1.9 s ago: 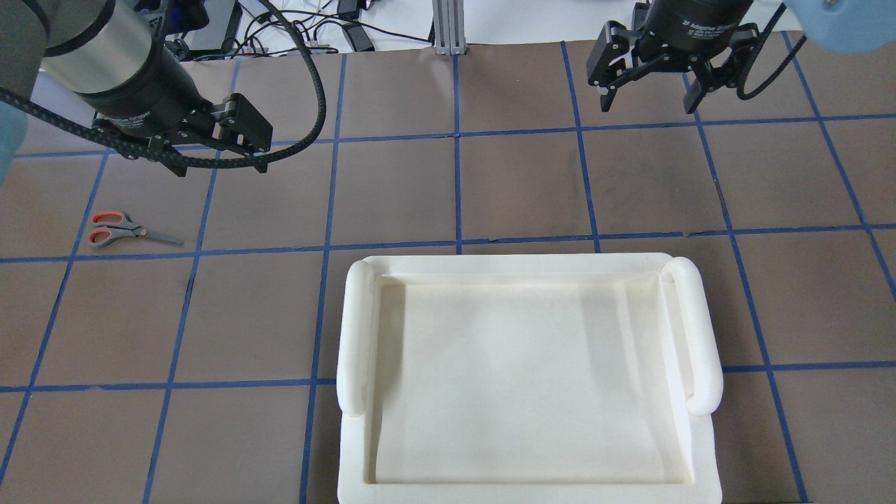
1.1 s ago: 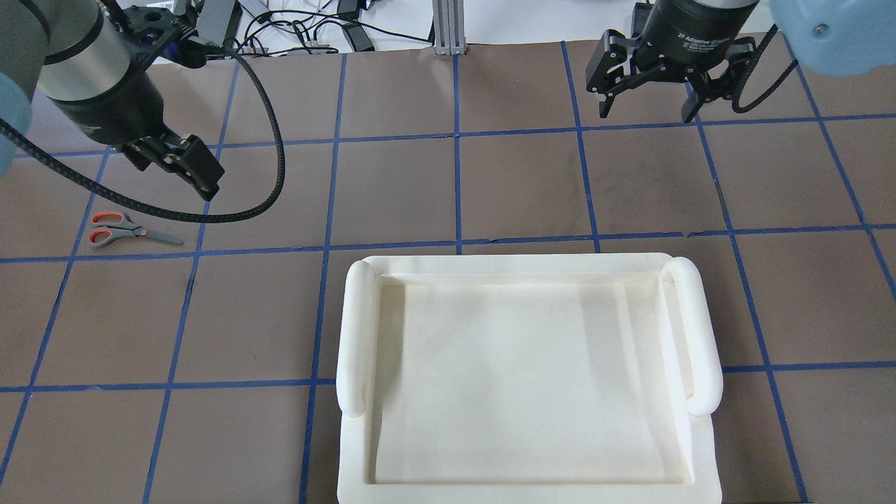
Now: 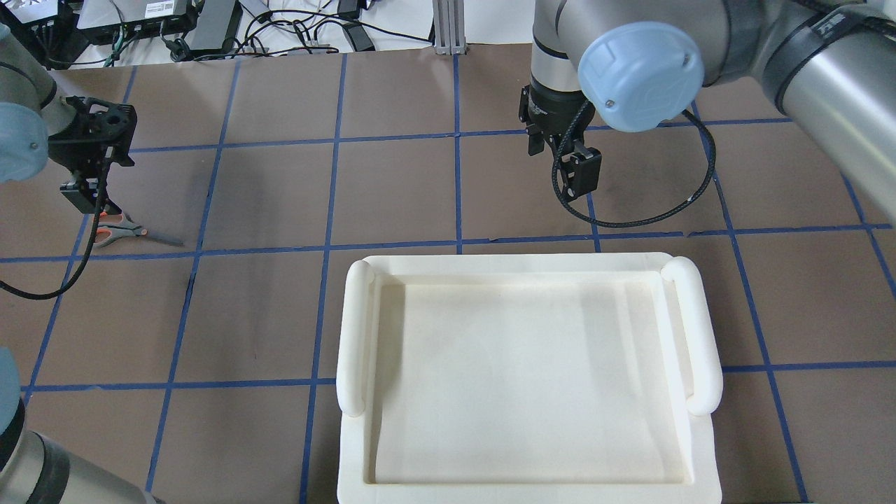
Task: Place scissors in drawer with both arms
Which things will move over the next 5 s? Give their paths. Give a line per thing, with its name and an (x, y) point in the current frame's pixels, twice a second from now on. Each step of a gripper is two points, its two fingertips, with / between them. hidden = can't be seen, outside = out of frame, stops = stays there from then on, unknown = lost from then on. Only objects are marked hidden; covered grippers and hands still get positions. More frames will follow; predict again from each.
orange-handled scissors: (130, 231) (130, 231) (130, 231) (130, 231) (130, 231) (130, 231) (130, 231) (130, 231) (129, 230) (126, 225) (123, 210)
robot's left gripper: (131, 168)/(119, 212) (151, 170)/(127, 207) (144, 186)/(122, 222) (145, 195)/(126, 233) (139, 205)/(121, 244) (142, 213)/(124, 249) (143, 216)/(126, 248) (139, 217)/(127, 241) (135, 224)/(127, 238) (134, 221)/(126, 235) (135, 204)/(128, 218)
robot's right gripper: (539, 154)/(570, 198) (514, 185)/(531, 228) (498, 203)/(506, 245) (497, 220)/(504, 259) (500, 228)/(506, 266) (502, 236)/(508, 273) (502, 239)/(508, 276) (502, 244)/(507, 280) (503, 250)/(508, 285) (501, 249)/(507, 285) (492, 223)/(502, 262)

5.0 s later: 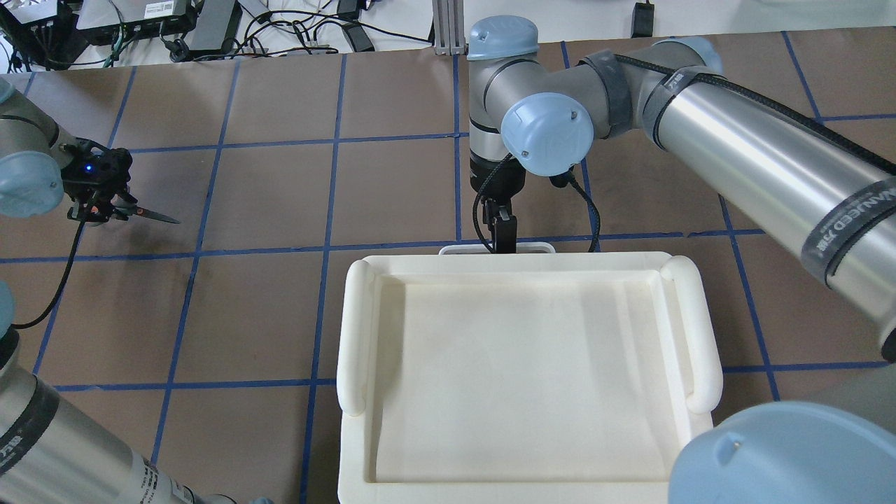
orange-handled scissors: (123, 210) (135, 193) (145, 189) (170, 188) (194, 187) (218, 186) (231, 187) (236, 188) (241, 189) (266, 193) (330, 209)
wooden drawer with white handle: (501, 314) (501, 303) (501, 295) (501, 278) (501, 261) (501, 245) (501, 240) stops
robot's left gripper: (135, 204)/(128, 218) (146, 186)/(139, 202) (157, 182)/(150, 197) (170, 177)/(164, 192) (197, 174)/(192, 191) (223, 177)/(219, 194) (235, 179)/(231, 196) (241, 180)/(238, 198) (256, 181)/(255, 198) (268, 184)/(267, 201) (327, 197)/(328, 215)
robot's right gripper: (492, 223)/(502, 262) (490, 211)/(503, 249) (489, 194)/(502, 232) (488, 179)/(501, 217) (495, 164)/(509, 201) (493, 154)/(507, 191) (494, 150)/(508, 186) (493, 145)/(507, 182) (497, 134)/(512, 172) (517, 111)/(550, 148) (563, 86)/(624, 108)

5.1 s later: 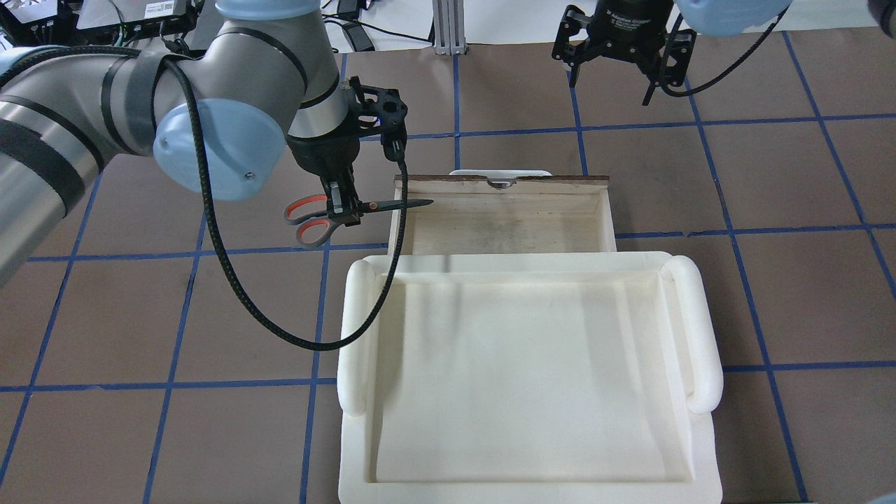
orange-handled scissors: (350, 214) (413, 229) (460, 234) (474, 242) (483, 252) (486, 258) stops
robot's left gripper: (350, 204)/(352, 223) (411, 222)/(414, 241) (459, 225)/(461, 245) (478, 237)/(480, 256) (480, 249)/(481, 268) (479, 254)/(480, 272) (479, 257)/(479, 276) (477, 262)/(477, 281) (478, 262)/(479, 280) (485, 252)/(485, 271) (483, 254)/(484, 276)
robot's right gripper: (575, 82)/(641, 99) (595, 64)/(669, 75) (588, 71)/(664, 75) (584, 73)/(659, 77) (586, 81)/(662, 85) (590, 94)/(666, 98) (593, 115)/(671, 118) (595, 126)/(673, 129) (596, 130)/(674, 133) (596, 137)/(674, 140) (596, 142)/(674, 145)

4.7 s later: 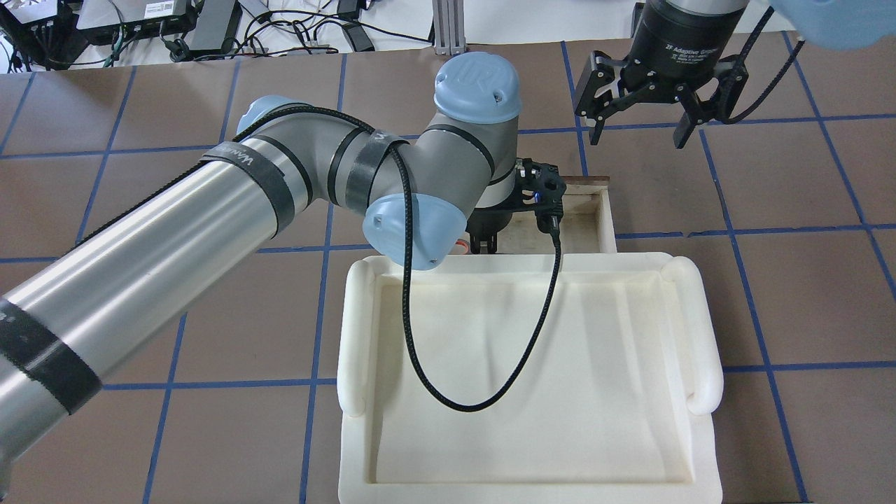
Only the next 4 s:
robot's left gripper: (485, 252)/(485, 271) (483, 252)/(484, 280) (483, 241)/(484, 274) (453, 188)/(460, 226) (344, 149)/(365, 182) (264, 138)/(323, 160) (207, 172)/(278, 170) (199, 184)/(273, 176) (198, 187)/(271, 180)

